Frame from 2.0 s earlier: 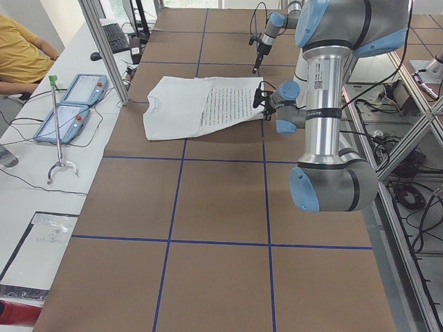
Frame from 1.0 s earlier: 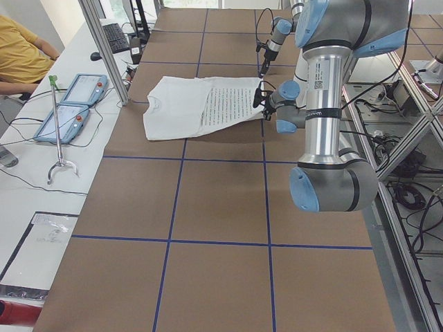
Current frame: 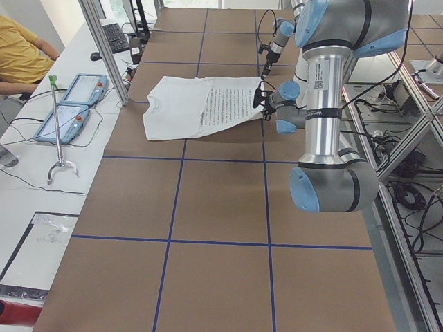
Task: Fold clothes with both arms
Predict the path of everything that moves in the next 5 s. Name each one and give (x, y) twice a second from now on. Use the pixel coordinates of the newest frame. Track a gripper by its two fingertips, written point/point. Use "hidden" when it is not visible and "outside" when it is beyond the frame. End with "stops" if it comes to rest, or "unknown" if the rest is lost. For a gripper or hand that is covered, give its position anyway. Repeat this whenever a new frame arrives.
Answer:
robot's left gripper: (262, 113)/(262, 112) (262, 113)/(262, 112) (264, 108)/(265, 107) (269, 96)/(269, 95) (244, 91)/(244, 90) (209, 94)/(209, 93) (186, 103)/(186, 102) (172, 113)/(172, 113) (167, 124)/(168, 124) (171, 126)/(171, 126) (171, 127)/(173, 124)
robot's right gripper: (262, 81)/(262, 78) (262, 79)/(262, 79) (264, 65)/(264, 65) (266, 41)/(266, 41) (248, 36)/(248, 36) (220, 31)/(220, 30) (200, 42)/(201, 42) (186, 53)/(187, 52) (180, 61)/(180, 61) (182, 66)/(183, 66) (181, 69)/(184, 63)

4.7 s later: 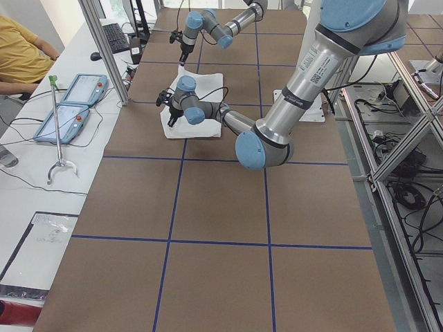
white printed T-shirt: (192, 105) (192, 105) (192, 106) (192, 106) (192, 106) (191, 108) (188, 115) (182, 123) (175, 132) (172, 135) (172, 135)
robot's left gripper: (171, 126)/(172, 126) (173, 127)/(178, 120) (194, 136)/(201, 123) (210, 140)/(215, 129) (215, 138)/(219, 130) (218, 133)/(219, 131) (202, 140)/(203, 139) (151, 160)/(152, 159) (130, 154)/(132, 152) (127, 151)/(139, 142) (131, 152)/(143, 142)
robot's right gripper: (182, 68)/(183, 66) (180, 69)/(184, 61) (180, 69)/(184, 61) (180, 69)/(184, 61) (180, 70)/(184, 62) (180, 70)/(184, 62) (180, 70)/(184, 62) (180, 70)/(184, 62) (181, 72)/(185, 64) (180, 82)/(185, 75) (175, 100)/(180, 93)

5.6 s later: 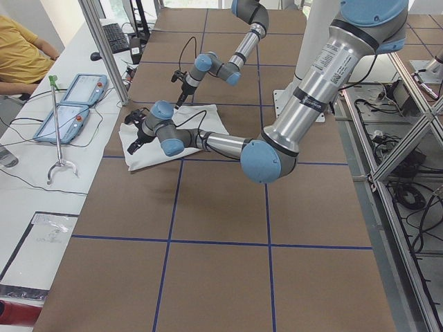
white printed T-shirt: (172, 135) (172, 135) (177, 131) (185, 124) (193, 115) (200, 106) stops
robot's right gripper: (176, 109)/(180, 104) (178, 110)/(180, 106) (180, 109)/(180, 108) (186, 100)/(186, 100) (208, 89)/(208, 89) (215, 82)/(215, 82) (212, 82)/(214, 78) (220, 88)/(221, 79) (233, 100)/(232, 89) (234, 99)/(234, 89) (237, 94)/(235, 84)

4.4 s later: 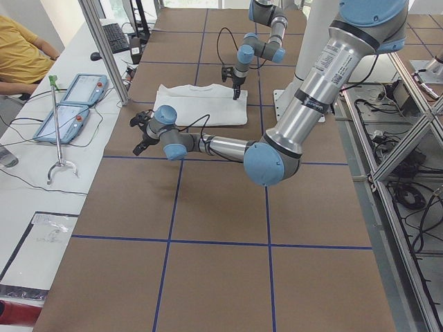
robot's left gripper: (137, 154)/(150, 143) (137, 154)/(150, 144) (138, 154)/(151, 143) (138, 154)/(151, 143) (139, 154)/(152, 143) (140, 154)/(153, 143) (140, 154)/(153, 143) (140, 153)/(153, 143) (146, 147)/(159, 136) (174, 132)/(184, 118) (217, 119)/(223, 103)
robot's right gripper: (234, 100)/(234, 90) (236, 95)/(235, 85) (239, 86)/(237, 76) (237, 81)/(236, 73) (222, 85)/(221, 78) (208, 93)/(207, 86) (207, 93)/(207, 85) (204, 79)/(203, 71) (203, 71)/(202, 61) (210, 66)/(210, 60) (228, 64)/(229, 60)

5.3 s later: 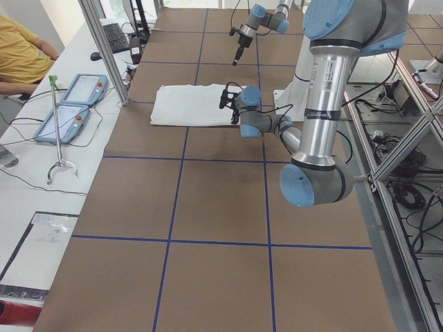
robot's left gripper: (234, 120)/(237, 104) (239, 125)/(241, 110) (239, 125)/(240, 115) stops
robot's right gripper: (234, 67)/(235, 63) (235, 67)/(236, 64) (235, 68)/(236, 64) (235, 68)/(236, 64) (235, 68)/(236, 64) (235, 69)/(239, 67) (235, 81)/(242, 79) (238, 90)/(246, 87) (240, 92)/(248, 89) stops

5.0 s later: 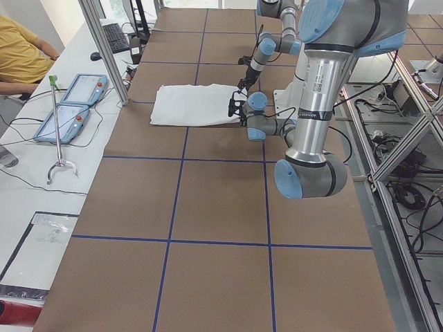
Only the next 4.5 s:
white printed T-shirt: (200, 106) (200, 106) (200, 106) (200, 105) (200, 105) (204, 104) (211, 104) (213, 105) (211, 105) (208, 106)
robot's left gripper: (240, 118)/(240, 118) (240, 118)/(240, 118) (240, 118)/(240, 117) (240, 117)/(240, 117) (243, 111)/(243, 110) (254, 93)/(255, 93) (253, 84)/(253, 84) (222, 89)/(222, 89) (197, 103)/(197, 103) (190, 113)/(190, 112)
robot's right gripper: (238, 94)/(246, 91) (238, 94)/(245, 91) (237, 96)/(245, 93) (238, 95)/(240, 95) (239, 88)/(240, 88) (253, 68)/(254, 68) (249, 65)/(250, 64) (232, 69)/(232, 69) (218, 76)/(218, 75) (205, 84)/(205, 84)

